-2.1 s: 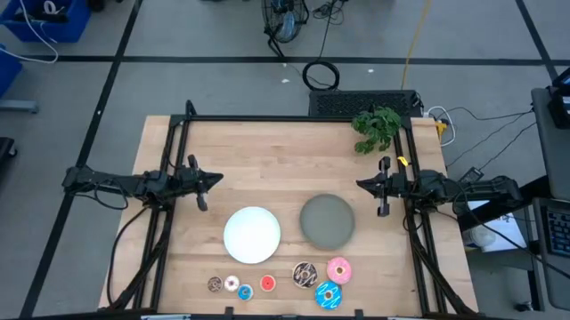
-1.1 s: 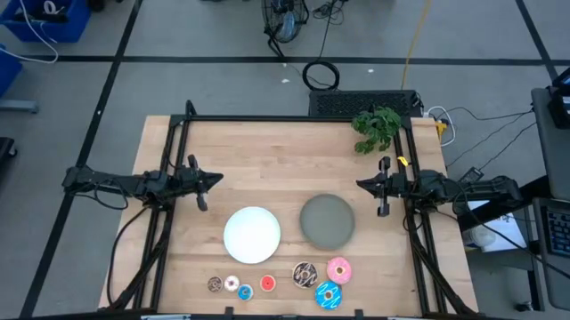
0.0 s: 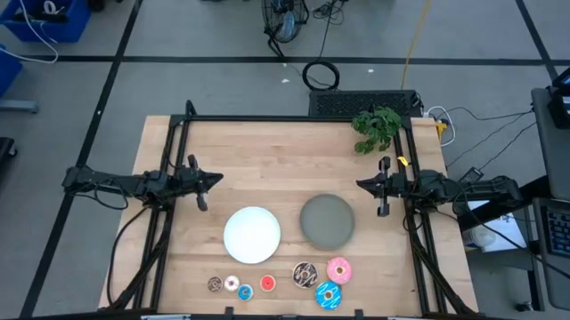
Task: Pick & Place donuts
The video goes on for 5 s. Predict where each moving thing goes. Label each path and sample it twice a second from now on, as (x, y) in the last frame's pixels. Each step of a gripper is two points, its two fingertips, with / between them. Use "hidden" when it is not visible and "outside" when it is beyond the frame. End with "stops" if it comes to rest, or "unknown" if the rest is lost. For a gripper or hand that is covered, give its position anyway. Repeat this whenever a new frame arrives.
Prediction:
robot's left gripper: (224, 175)/(224, 176) (224, 175)/(224, 176) (224, 175)/(224, 176) (224, 175)/(224, 176) (222, 171)/(222, 171) (219, 161)/(219, 162) (225, 174)/(225, 175) (225, 182)/(225, 183) (228, 172)/(228, 173) (233, 179)/(233, 179) (231, 177)/(232, 178)
robot's right gripper: (357, 184)/(357, 184) (357, 184)/(357, 184) (357, 184)/(357, 184) (357, 184)/(357, 184) (357, 184)/(357, 184) (357, 184)/(357, 184) (356, 185)/(356, 185) (356, 192)/(356, 192) (361, 185)/(361, 185) (331, 216)/(331, 216) (327, 260)/(327, 257)

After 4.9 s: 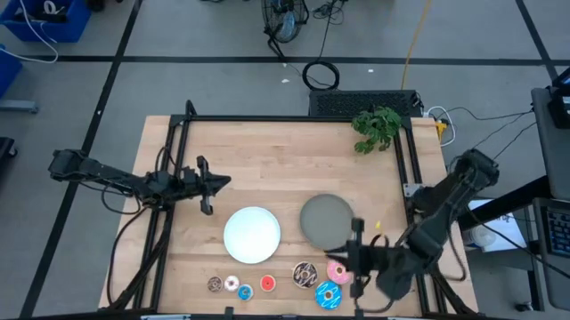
large pink donut: (339, 270) (339, 270) hidden (339, 270) (339, 270) (339, 270) (339, 270) (341, 267) (349, 251) (357, 234) (362, 219)
robot's right gripper: (326, 253)/(326, 252) (334, 257)/(334, 256) (335, 262)/(335, 261) (337, 269)/(341, 255) (340, 271)/(347, 255) (342, 268)/(349, 253) (340, 271)/(346, 257) (341, 268)/(344, 260) (340, 262)/(340, 261) (351, 241)/(351, 241) (364, 212)/(364, 212)

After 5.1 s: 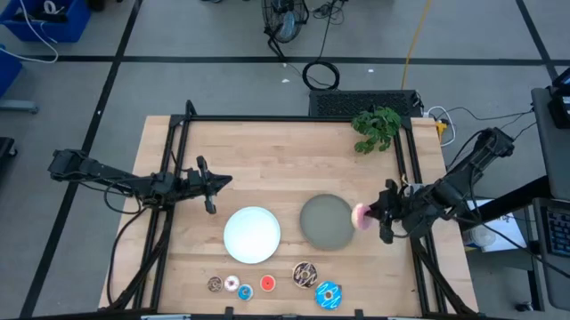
large pink donut: (362, 216) (360, 223) (335, 220) (323, 216) stops
robot's right gripper: (362, 212)/(362, 211) (360, 219)/(360, 218) (333, 214)/(333, 214) (322, 210)/(322, 209) (322, 207)/(322, 207) (327, 210)/(327, 210) (325, 213)/(326, 213) (322, 216)/(325, 211) (320, 214)/(324, 204) (320, 212)/(323, 201) (330, 221)/(330, 216)

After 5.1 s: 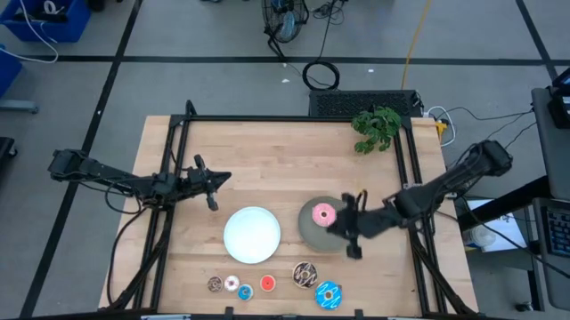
robot's right gripper: (326, 232)/(326, 230) (332, 232)/(332, 231) (352, 215)/(352, 215) (355, 213)/(355, 213) (350, 225)/(350, 225) (327, 257)/(327, 257) (316, 283)/(316, 283) (324, 303)/(324, 303) (324, 307)/(321, 295) (325, 313)/(321, 297) (326, 306)/(322, 290)

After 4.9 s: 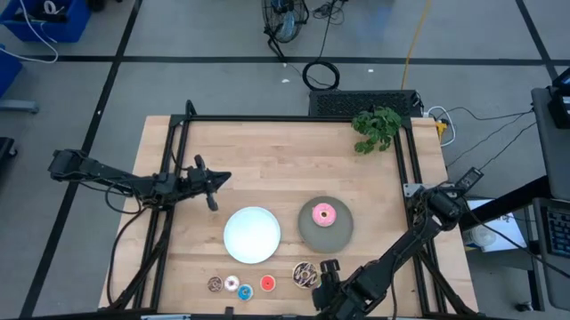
large blue donut: hidden hidden (329, 295) (335, 279) (342, 260) (349, 240) (354, 230) (356, 220) (351, 217) (342, 224) (344, 228)
robot's right gripper: (325, 307)/(322, 292) (326, 295)/(324, 280) (327, 297)/(325, 283) (327, 291)/(327, 290) (325, 276)/(325, 275) (347, 233)/(347, 232) (356, 219)/(356, 218) (356, 214)/(356, 214) (350, 210)/(350, 210) (339, 221)/(339, 221) (343, 222)/(343, 222)

